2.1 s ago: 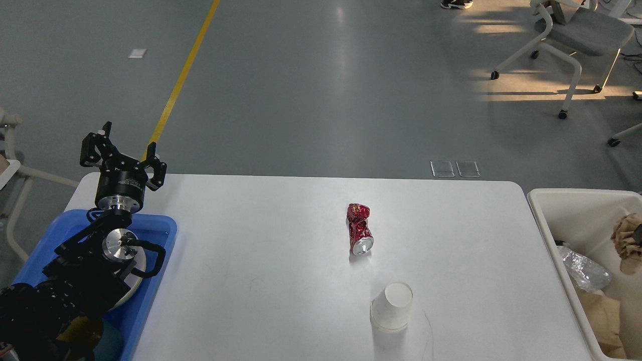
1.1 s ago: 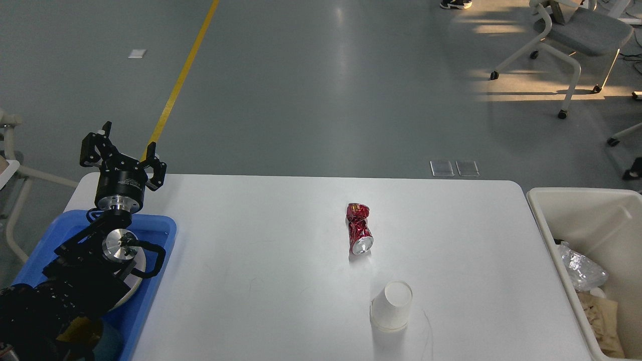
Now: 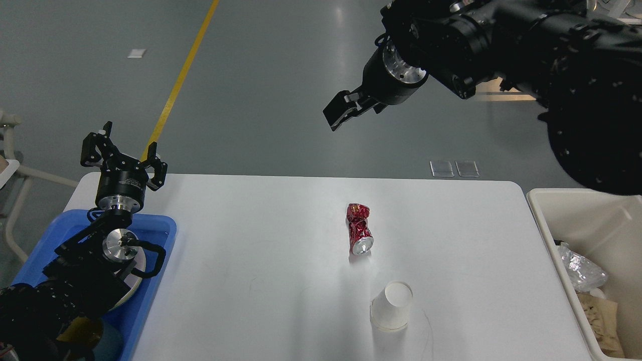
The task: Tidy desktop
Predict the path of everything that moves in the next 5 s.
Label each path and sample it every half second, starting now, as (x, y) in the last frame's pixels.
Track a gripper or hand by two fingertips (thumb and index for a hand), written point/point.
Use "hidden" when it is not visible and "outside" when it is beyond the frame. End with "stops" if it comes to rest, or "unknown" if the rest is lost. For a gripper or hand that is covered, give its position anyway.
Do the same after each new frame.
robot's right gripper: (333, 125)/(372, 109) (321, 182)/(355, 171) (352, 206)/(385, 199) (359, 218)/(390, 215) (342, 205)/(372, 208) (332, 223)/(361, 228) (332, 222)/(361, 227) (339, 236)/(369, 234) (331, 242)/(362, 239) (331, 246)/(361, 244) (332, 248)/(357, 246)

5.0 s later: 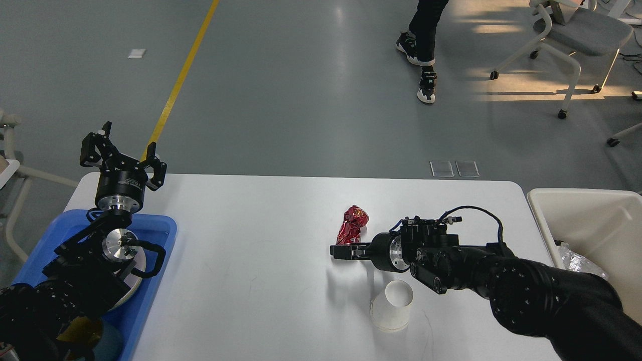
crushed red can: (350, 231) (345, 230) (345, 230) (345, 230) (345, 230) (345, 230) (345, 230) (383, 252) stops
hand on the left: outside outside outside outside outside outside (377, 182)/(361, 201) (398, 216)/(385, 236) (379, 112)/(372, 126) (374, 64)/(369, 75) (380, 48)/(377, 59)
hand on the right: outside outside outside outside outside outside (528, 0)/(520, 7) (518, 4)/(509, 16) (515, 1)/(506, 6) outside outside
robot's right gripper: (332, 248)/(357, 246) (336, 248)/(359, 247) (373, 241)/(406, 242) (435, 220)/(477, 219) (440, 155)/(489, 147) (436, 196)/(487, 187) (407, 241)/(455, 234) (385, 266)/(430, 265) (389, 265)/(431, 269) (368, 256)/(407, 261) (332, 241)/(365, 242)

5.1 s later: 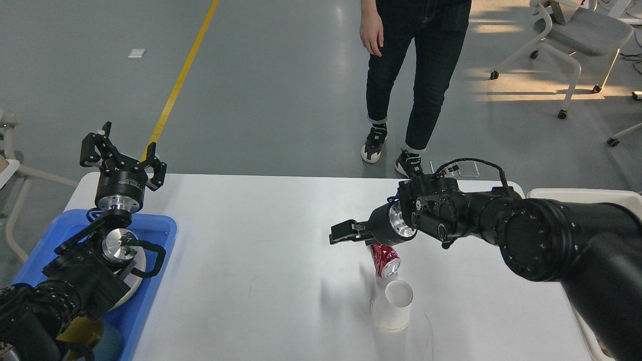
crushed red can: (383, 255) (383, 254) (379, 251) (375, 250) (369, 250) (370, 251) (373, 253) (377, 245) (450, 171) (533, 95) (636, 82)
hand on the left: (381, 45)/(379, 56) (377, 21)/(374, 32) (395, 14)/(392, 23) (395, 13)/(393, 22) (385, 16)/(383, 26) (377, 22)/(374, 31) (379, 28)/(377, 37) (408, 23)/(405, 33) outside outside outside
robot's right gripper: (331, 239)/(364, 240) (347, 237)/(379, 237) (359, 250)/(391, 249) (362, 263)/(394, 262) (357, 265)/(388, 265) (356, 252)/(385, 251) (368, 261)/(368, 261) (368, 252)/(368, 252) (381, 195)/(381, 195) (437, 44)/(437, 44) (634, 79)/(634, 79)

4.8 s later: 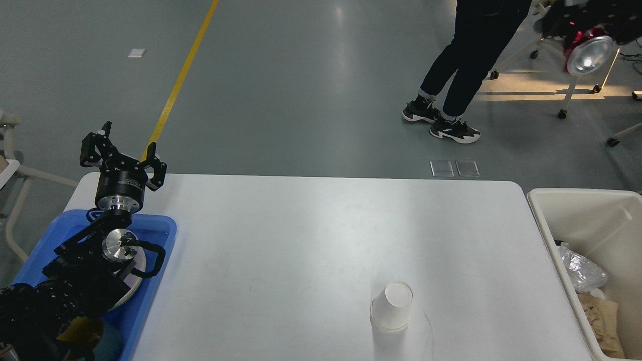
crushed red can: (586, 46) (635, 116) (634, 170) (634, 208) hidden (569, 257) stops
robot's right gripper: (579, 52)/(579, 52) outside outside (636, 191)/outside (640, 195)/outside (625, 197)/outside (597, 112)/outside (399, 82)/(452, 75) (313, 224)/(357, 203) (350, 275)/(389, 256) (364, 288)/(402, 271)

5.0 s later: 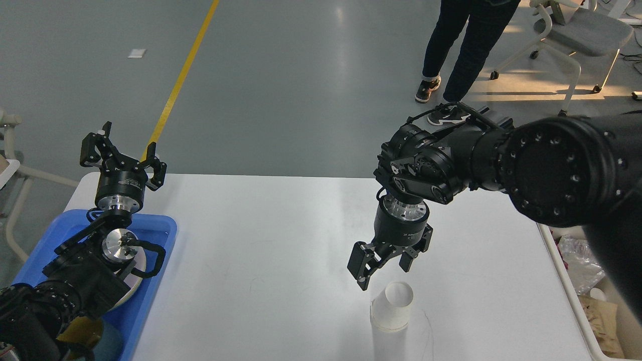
white paper cup: (392, 306) (392, 306) (392, 306) (392, 304) (392, 310) (393, 310) (392, 308) (391, 256) (417, 146) (546, 52) (639, 59)
robot's right gripper: (365, 288)/(403, 271) (374, 298)/(412, 282) (373, 304)/(411, 290) (371, 300)/(409, 287) (376, 299)/(414, 288) (380, 303)/(407, 295) (396, 299)/(397, 299) (400, 259)/(400, 259) (421, 131)/(421, 131) (570, 20)/(570, 20) outside

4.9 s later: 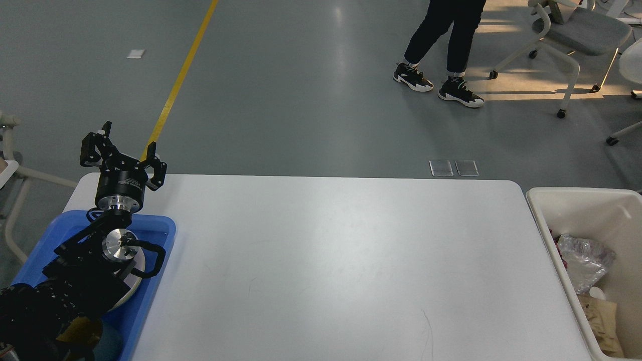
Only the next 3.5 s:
white paper cup: (639, 59) hidden hidden hidden (573, 277) stops
robot's right gripper: outside outside outside outside outside (620, 190)/outside (519, 102)/(535, 131) (479, 67)/(464, 104)

